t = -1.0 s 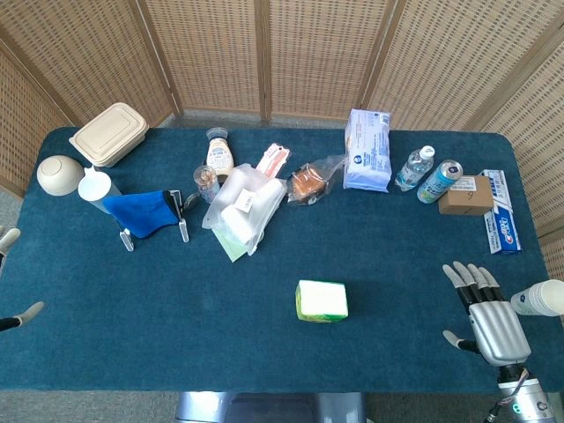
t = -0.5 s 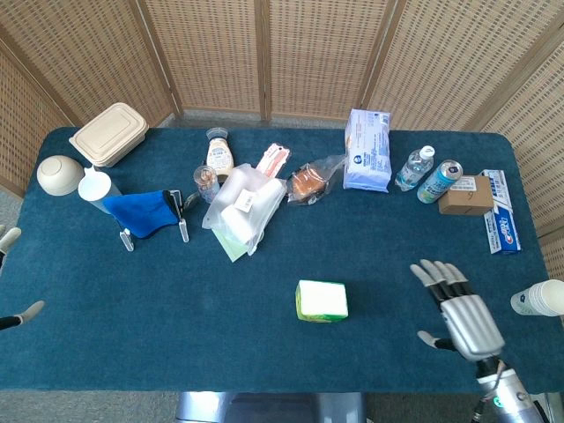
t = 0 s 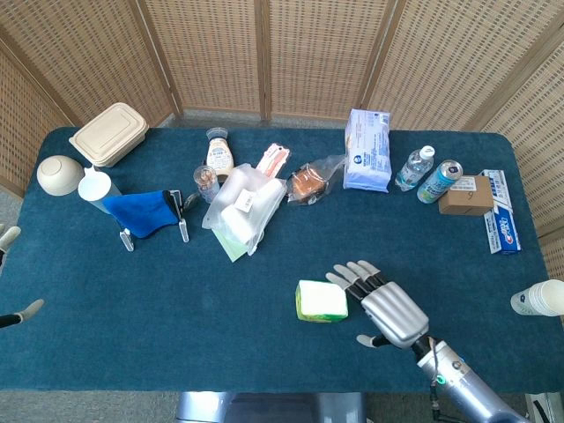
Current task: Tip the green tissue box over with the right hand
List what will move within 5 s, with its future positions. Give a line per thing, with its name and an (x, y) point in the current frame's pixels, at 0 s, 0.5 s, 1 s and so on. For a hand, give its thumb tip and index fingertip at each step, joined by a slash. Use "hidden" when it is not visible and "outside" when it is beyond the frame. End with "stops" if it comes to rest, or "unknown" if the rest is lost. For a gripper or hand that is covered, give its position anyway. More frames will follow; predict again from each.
green tissue box: (322, 300) (322, 300) (322, 300) (316, 297) (292, 278) (296, 285) (304, 287) (328, 276) (330, 277) (329, 275) (325, 278)
left robot hand: (43, 300)/(19, 227) (41, 299)/(16, 226) (39, 298)/(13, 225) (39, 298)/(14, 226) (42, 300)/(18, 226) (42, 300)/(17, 227) (46, 302)/(23, 230) (43, 301)/(20, 229) (42, 301)/(17, 229) (37, 300)/(10, 227) (34, 299)/(8, 226)
right robot hand: (357, 338)/(327, 275) (320, 335)/(284, 279) (306, 320)/(274, 279) (300, 311)/(276, 287) (286, 286)/(266, 258) (294, 295)/(271, 264) (321, 308)/(293, 268) (339, 305)/(312, 258) (333, 308)/(300, 263) (323, 297)/(290, 256) (313, 292)/(285, 263)

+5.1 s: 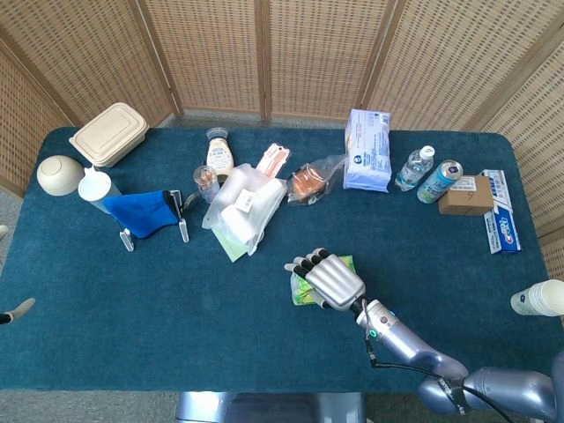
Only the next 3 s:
green tissue box: (323, 279) (307, 278) (308, 279) (325, 283) (340, 287) (350, 287) (350, 287)
right robot hand: (310, 292)/(285, 267) (301, 285)/(282, 259) (308, 282)/(293, 251) (326, 291)/(316, 250) (341, 303)/(334, 249) (357, 300)/(352, 245) (371, 300)/(369, 246)

